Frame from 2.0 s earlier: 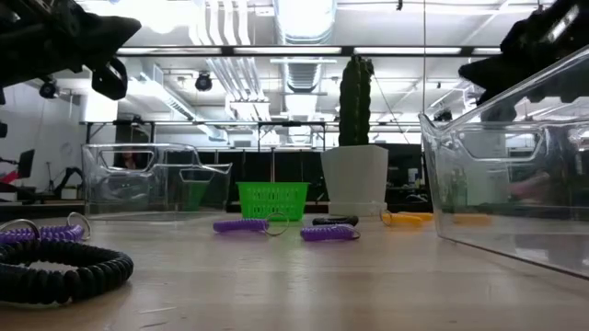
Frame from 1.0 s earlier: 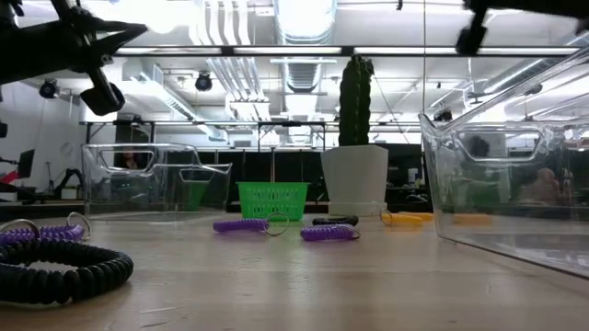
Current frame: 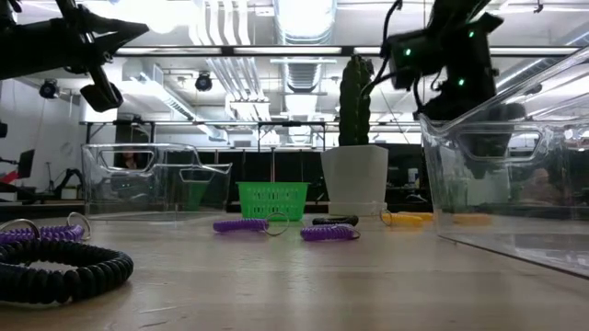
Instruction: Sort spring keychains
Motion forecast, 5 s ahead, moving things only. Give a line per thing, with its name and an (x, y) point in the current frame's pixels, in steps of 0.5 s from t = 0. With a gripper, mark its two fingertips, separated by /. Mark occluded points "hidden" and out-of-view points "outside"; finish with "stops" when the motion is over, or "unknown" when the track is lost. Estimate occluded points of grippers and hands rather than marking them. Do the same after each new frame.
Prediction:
yellow spring keychain: (472, 219) (472, 219) (472, 219) (431, 192) (465, 119) (500, 45) (560, 123) (585, 181) hidden hidden hidden
right gripper: (475, 180)/(484, 177) (454, 211)/(467, 204) (463, 221)/(469, 220) (424, 193)/(430, 191) (456, 107)/(463, 106) (489, 20)/(497, 20) (560, 106)/(563, 104) (587, 163)/(587, 160) outside outside (383, 139)/(397, 143)

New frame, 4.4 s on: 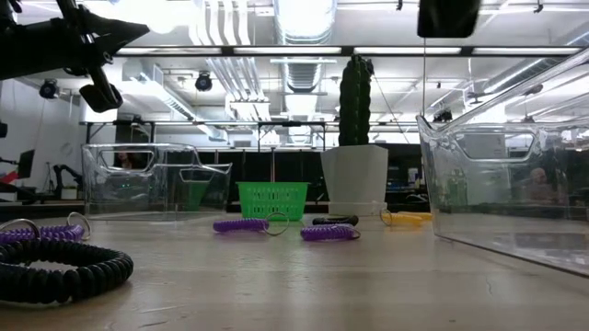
yellow spring keychain: (401, 220) (401, 220) (401, 220) (401, 220) (401, 220) (397, 199) (391, 148) (445, 73) (537, 32) (579, 147) (582, 233)
left gripper: (150, 30)/(146, 26) (150, 31)/(147, 26) (150, 31)/(147, 27) (150, 31)/(147, 27) (150, 31)/(147, 27) (150, 31)/(147, 27) (150, 31)/(147, 27) (152, 37)/(149, 32) (154, 44)/(151, 39) stops
right gripper: outside outside (391, 162)/(404, 165) (400, 204)/(412, 207) (396, 216)/(408, 219) (397, 198)/(404, 199) (394, 147)/(401, 148) (449, 73)/(457, 72) (543, 30)/(551, 29) (585, 145)/(587, 142) (571, 163)/(573, 157)

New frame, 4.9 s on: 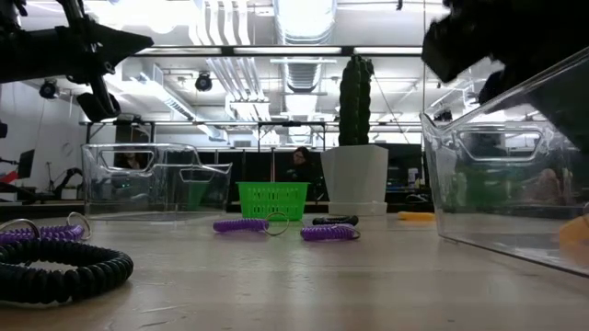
yellow spring keychain: (416, 216) (416, 216) (416, 216) (416, 216) (416, 216) (416, 216) (419, 204) (431, 149) (467, 59) hidden hidden
right gripper: (587, 169)/(587, 161) (501, 140)/(508, 139) (413, 110)/(427, 117) (401, 159)/(414, 163) (404, 202)/(416, 200) (407, 219)/(415, 215) (411, 207)/(416, 205) (422, 148)/(428, 145) (459, 47)/(465, 45) outside outside

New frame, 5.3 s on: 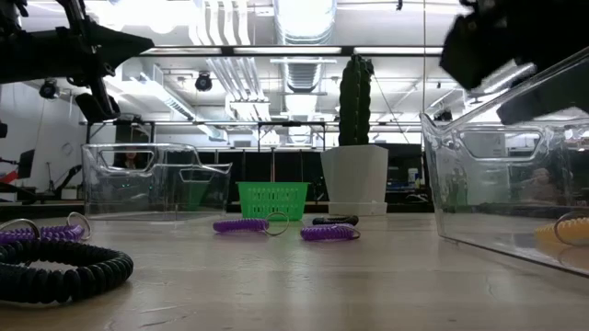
left gripper: (155, 46)/(152, 40) (155, 46)/(152, 40) (154, 41)/(151, 35) outside outside outside outside outside outside outside (63, 74)/(55, 74)
right gripper: outside outside (479, 20)/(497, 18) (441, 41)/(452, 38) (396, 56)/(400, 52) (358, 26)/(362, 23) (329, 3)/(331, 0) (328, 2)/(331, 0) (327, 0)/(329, 0) (324, 0)/(325, 0) (319, 5)/(318, 0)

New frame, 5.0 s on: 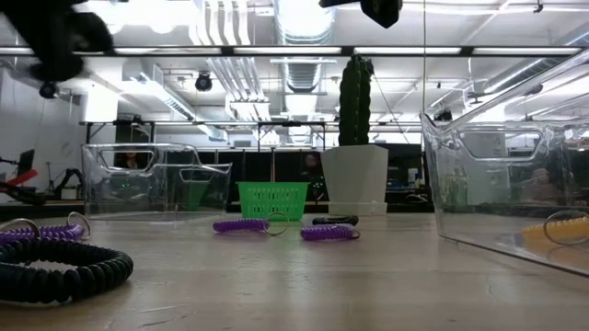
black spring keychain: (56, 70) (174, 61) (157, 128) (154, 175) (152, 203) (144, 210) stops
black spring keychain: (335, 221) (335, 221) (335, 221) (335, 221) (335, 221) (335, 221) (335, 221) (335, 221) (335, 221) (335, 219) (314, 177)
left gripper: (63, 74)/(55, 74) (163, 63)/(158, 63) (154, 127)/(150, 127) (151, 172)/(147, 172) (155, 184)/(148, 182) (177, 134)/(170, 137) (193, 59)/(184, 67) (195, 22)/(188, 35) stops
right gripper: (319, 5)/(318, 0) outside outside outside outside (306, 24)/(316, 41) (321, 84)/(336, 94) (330, 157)/(352, 166) (338, 208)/(361, 211) (345, 222)/(359, 225) (320, 180)/(327, 182)

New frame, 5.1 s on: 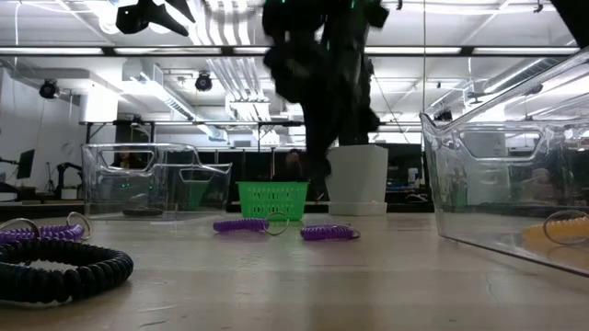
black spring keychain: (310, 168) (275, 65) (266, 14) (263, 1) (260, 1) (236, 26) (197, 68) (172, 127) (160, 173) (157, 196) (155, 211)
left gripper: (196, 23)/(190, 37) (196, 24)/(189, 38) outside outside (262, 0)/(260, 4) (235, 25)/(232, 28) (197, 66)/(192, 69) (173, 125)/(168, 127) (162, 170)/(157, 170) (166, 180)/(158, 181) (178, 171)/(166, 174)
right gripper: (315, 172)/(321, 174) (282, 59)/(287, 62) (273, 9)/(278, 11) (273, 0)/(278, 0) (272, 0)/(278, 0) (271, 0)/(278, 1) (271, 0)/(277, 2) outside outside outside outside

